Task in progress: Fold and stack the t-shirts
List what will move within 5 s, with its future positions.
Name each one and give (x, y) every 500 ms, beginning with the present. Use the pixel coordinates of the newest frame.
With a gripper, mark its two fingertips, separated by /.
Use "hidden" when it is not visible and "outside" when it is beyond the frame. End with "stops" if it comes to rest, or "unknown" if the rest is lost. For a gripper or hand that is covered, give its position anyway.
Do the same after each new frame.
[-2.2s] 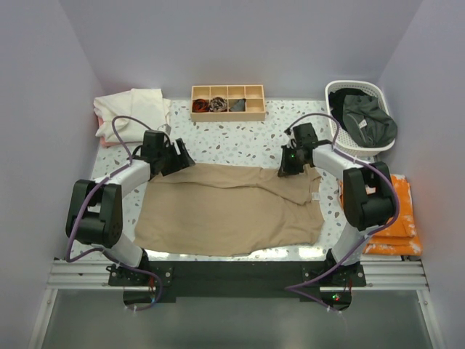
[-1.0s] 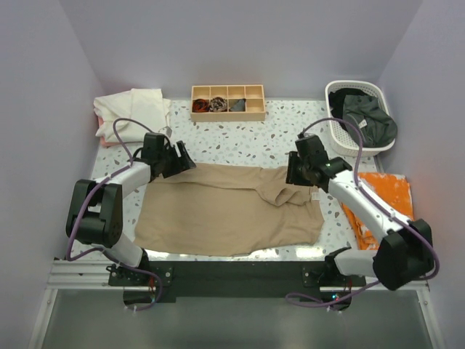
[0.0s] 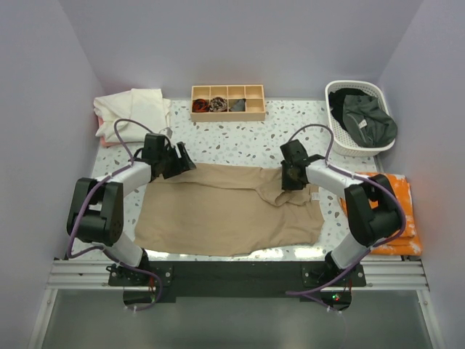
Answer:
tan t-shirt: (230, 209) (230, 209) (230, 209) (230, 209) (230, 209) (230, 209) (230, 209) (230, 209) (232, 197) (232, 181) (232, 180)
robot's left gripper: (181, 172)/(195, 166) (182, 175)/(196, 169) (183, 175)/(196, 170) (182, 175)/(196, 170) (182, 175)/(196, 170) (181, 172)/(195, 166) (181, 172)/(195, 167) (178, 171)/(193, 166) (177, 164)/(190, 158) (174, 151)/(187, 145) (173, 149)/(194, 142)
robot's right gripper: (285, 188)/(290, 188) (286, 203)/(290, 204) (286, 186)/(292, 187) (289, 204)/(294, 204) (288, 207)/(294, 208) (284, 196)/(290, 196) (281, 208)/(287, 208) (288, 181)/(295, 183) (291, 162)/(298, 164) (288, 141)/(295, 143) (301, 141)/(311, 144)

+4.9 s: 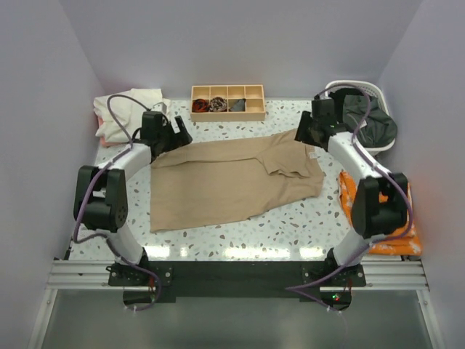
robot's left gripper: (172, 146)/(192, 138) (171, 190)/(191, 183) (172, 203)/(192, 196) (173, 203)/(193, 196) (175, 195)/(194, 190) (182, 195)/(197, 191) (185, 192)/(200, 189) (184, 183)/(200, 181) (186, 186)/(202, 183) stops
robot's right gripper: (298, 138)/(308, 141) (301, 195)/(311, 200) (295, 202)/(305, 207) (294, 197)/(294, 197) (294, 186)/(294, 186) (288, 171)/(288, 171) (277, 154)/(281, 156) (289, 157)/(296, 159) (290, 180)/(297, 182) (286, 178)/(292, 180) (288, 180)/(288, 180)

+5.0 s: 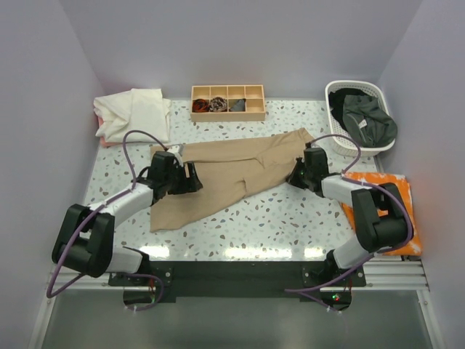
robot's right gripper: (287, 180)/(287, 180) (291, 175)/(292, 175) (288, 178)/(297, 181) (290, 180)/(291, 181) (287, 178)/(291, 179) (287, 178)/(287, 178) (289, 167)/(289, 167) (288, 162)/(288, 162) (280, 164)/(288, 166) (292, 162)/(302, 164) (293, 172)/(302, 174)

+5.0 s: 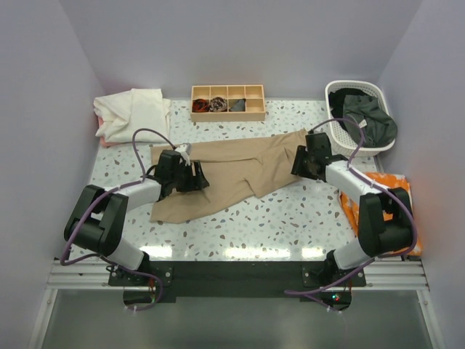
tan t-shirt: (229, 174) (230, 175) (231, 177) (234, 179) stops
robot's left gripper: (195, 186)/(209, 185) (195, 186)/(209, 185) (187, 189)/(202, 187) (178, 192)/(195, 190) (166, 216)/(185, 210) (160, 225)/(178, 218) (159, 230)/(174, 224) (165, 228)/(167, 226) (165, 223)/(165, 223) (163, 217)/(163, 217) (166, 206)/(166, 206)
robot's right gripper: (293, 171)/(302, 174) (295, 175)/(295, 175) (300, 191)/(300, 191) (307, 213)/(307, 213) (308, 217)/(308, 217) (305, 215)/(305, 215) (304, 214)/(304, 214) (304, 213)/(304, 213) (308, 209)/(308, 209) (316, 206)/(316, 206) (315, 192)/(315, 192)

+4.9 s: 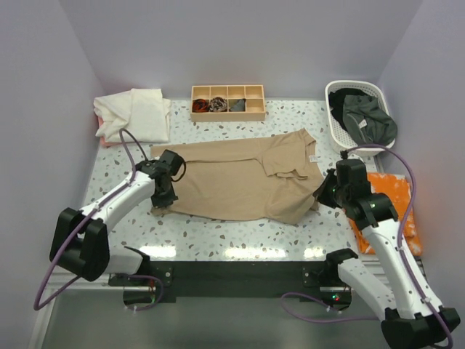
tan t-shirt: (237, 179) (236, 173) (236, 170) stops
robot's left gripper: (166, 207)/(166, 207) (163, 194)/(163, 194) (162, 192)/(163, 192) (160, 184)/(168, 182) (154, 177)/(166, 173) (170, 184)/(185, 180) (174, 185)/(190, 181) stops
robot's right gripper: (315, 193)/(315, 193) (313, 172)/(313, 172) (307, 155)/(307, 155) (299, 139)/(300, 140) (297, 129)/(309, 132) (280, 168)/(290, 172) (275, 170)/(283, 174) (278, 173)/(287, 177) (279, 176)/(280, 177) (275, 156)/(275, 156) (263, 152)/(269, 155)

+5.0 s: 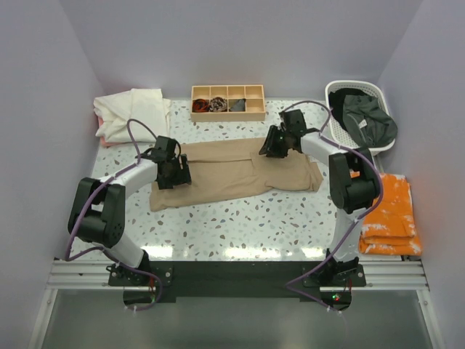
robot's left gripper: (174, 187)/(191, 182) (174, 188)/(191, 184) (174, 191)/(190, 187) (174, 191)/(190, 187) (171, 191)/(188, 187) (171, 191)/(188, 187) (168, 193)/(185, 189) (168, 193)/(184, 189) (179, 165)/(197, 161) (181, 166)/(199, 163) (189, 179)/(207, 176)
robot's right gripper: (261, 152)/(267, 155) (300, 161)/(314, 164) (312, 182)/(326, 186) (320, 190)/(322, 190) (325, 183)/(325, 183) (307, 181)/(309, 181) (312, 183)/(313, 183) (314, 179)/(319, 180) (301, 161)/(307, 163) (293, 160)/(299, 162) (291, 158)/(297, 160)

